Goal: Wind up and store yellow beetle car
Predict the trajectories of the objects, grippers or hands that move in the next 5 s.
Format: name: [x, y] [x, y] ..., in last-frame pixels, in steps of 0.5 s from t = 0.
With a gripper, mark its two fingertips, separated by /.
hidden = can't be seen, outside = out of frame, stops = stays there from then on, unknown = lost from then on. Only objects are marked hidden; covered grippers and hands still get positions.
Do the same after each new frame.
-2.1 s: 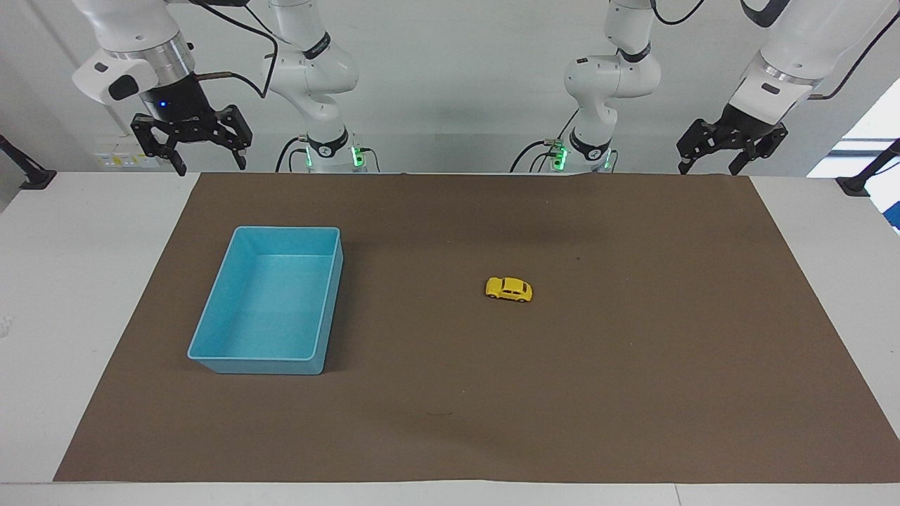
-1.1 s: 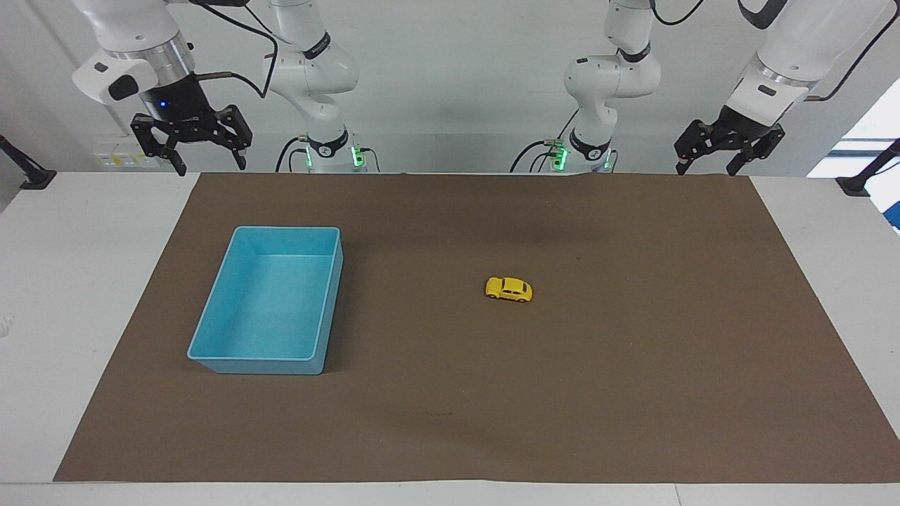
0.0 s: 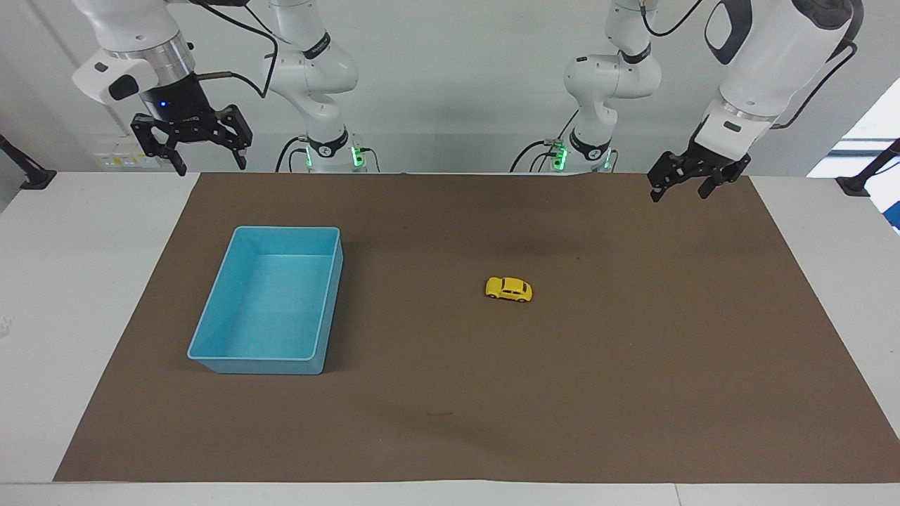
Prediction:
yellow toy beetle car: [509, 290] [509, 290] [509, 290] [509, 290] [509, 290] [509, 290] [509, 290] [509, 290] [508, 291] [512, 292] [536, 296]
robot's left gripper: [656, 199]/[700, 195] [642, 221]/[680, 210] [610, 248]/[638, 229] [575, 278]/[584, 247] [553, 295]/[547, 261] [521, 295]/[517, 263] [515, 302]/[510, 271] [513, 299]/[510, 281] [513, 299]/[509, 284] [517, 301]/[513, 285] [543, 306]/[537, 290]

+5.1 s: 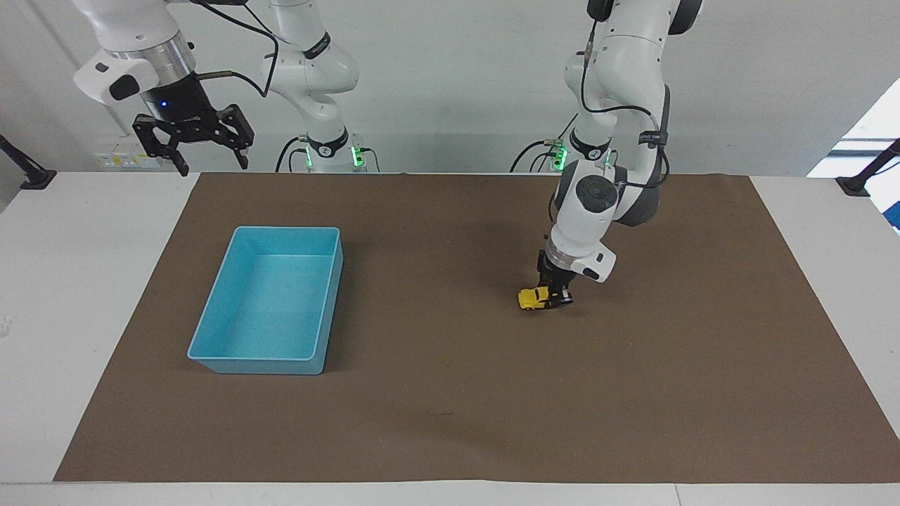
yellow toy beetle car: [541, 297] [552, 297] [539, 299] [463, 304] [401, 309] [361, 312] stops
robot's left gripper: [547, 306]/[541, 290] [562, 306]/[555, 290] [571, 312]/[559, 282] [574, 315]/[562, 281] [585, 320]/[573, 286] [593, 314]/[592, 281] [625, 288]/[638, 260] [637, 261]/[664, 242] [660, 230]/[698, 223] [676, 200]/[721, 199] [672, 178]/[719, 179]
robot's right gripper: [188, 172]/[243, 166] [188, 172]/[243, 166] [188, 172]/[243, 166] [188, 172]/[243, 166] [188, 172]/[243, 166] [197, 173]/[252, 165] [205, 172]/[260, 162] [216, 180]/[267, 158] [252, 199]/[290, 167] [284, 234]/[308, 198] [320, 259]/[333, 220]

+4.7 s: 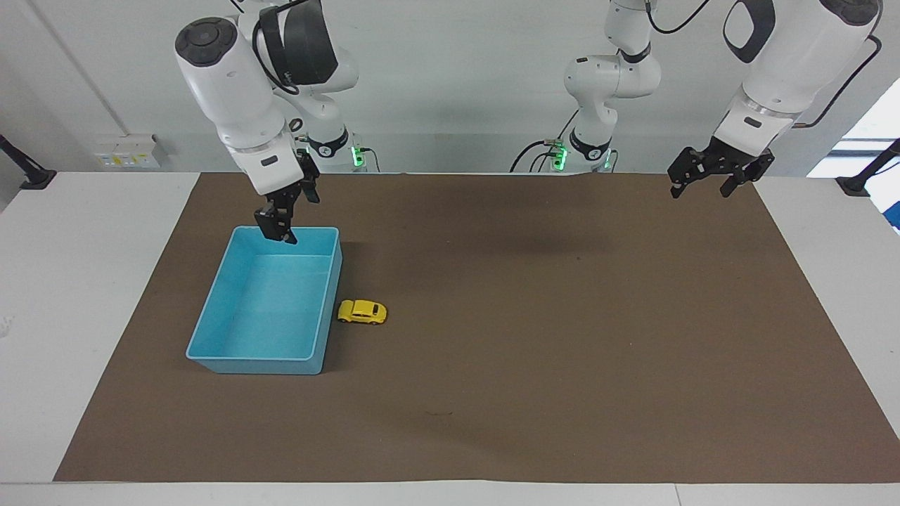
yellow toy beetle car: [361, 312] [361, 312] [361, 312] [361, 312] [361, 312] [361, 312] [361, 312] [361, 311] [370, 310] [370, 299] [340, 276]
robot's left gripper: [678, 188]/[724, 188] [672, 177]/[718, 177] [678, 169]/[725, 171] [677, 166]/[724, 168] [680, 165]/[727, 166] stops
robot's right gripper: [297, 244]/[316, 206] [327, 266]/[337, 228] [338, 283]/[346, 246] [352, 302]/[357, 266] [357, 320]/[362, 285] [362, 325]/[367, 291] [363, 324]/[366, 294] [364, 319]/[366, 302] [374, 317]/[376, 301] [375, 308]/[377, 291] [346, 284]/[350, 266]

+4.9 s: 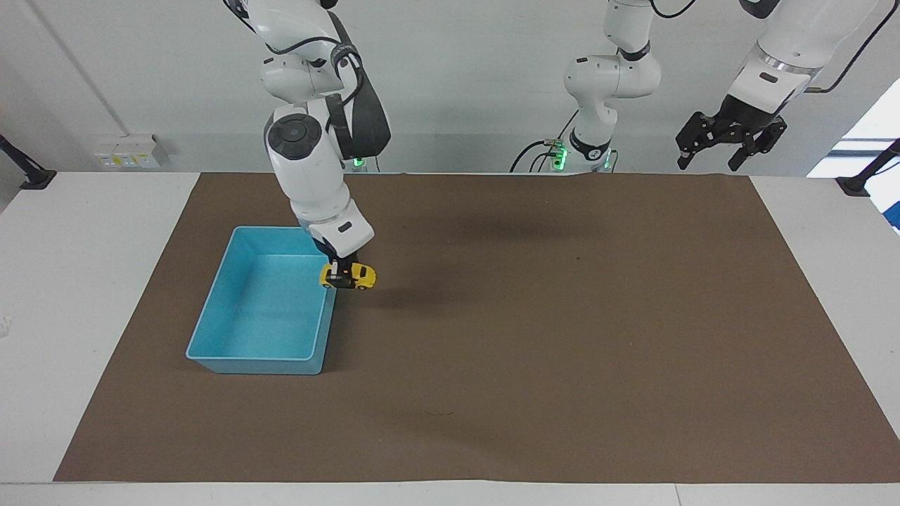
yellow toy beetle car: [347, 275] [305, 276] [277, 276] [273, 276] [277, 284] [280, 295] stops
robot's right gripper: [353, 286]/[357, 269] [296, 287]/[301, 269] [274, 283]/[279, 266] [275, 287]/[278, 271] [278, 294]/[281, 278] [280, 302]/[283, 287] [281, 303]/[284, 288] [280, 309]/[285, 279] [273, 308]/[279, 274] [267, 300]/[274, 265] [261, 290]/[270, 254]

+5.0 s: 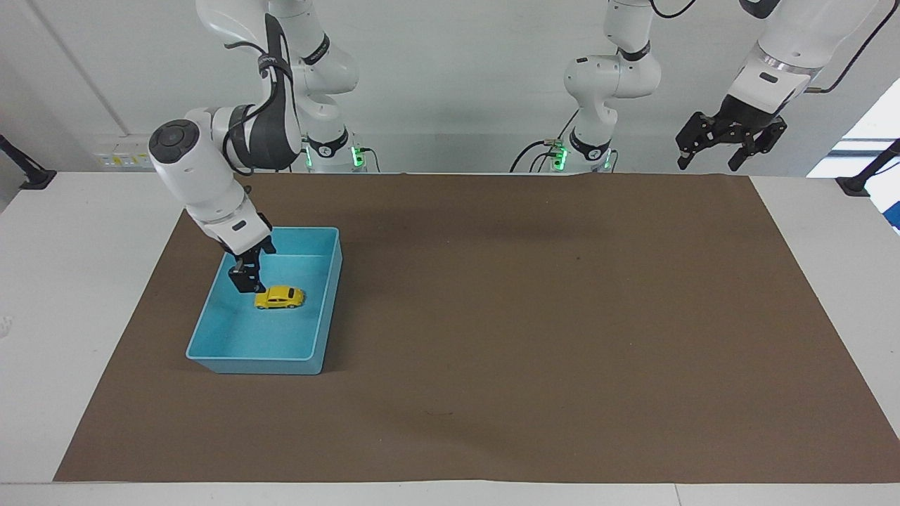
robot's right gripper: [261, 290]/[270, 254] [259, 283]/[270, 246] [260, 265]/[276, 229] [251, 241]/[277, 206] [245, 222]/[284, 192] [226, 186]/[275, 165] [215, 168]/[268, 160] [213, 163]/[266, 159] [214, 161]/[265, 160] stops

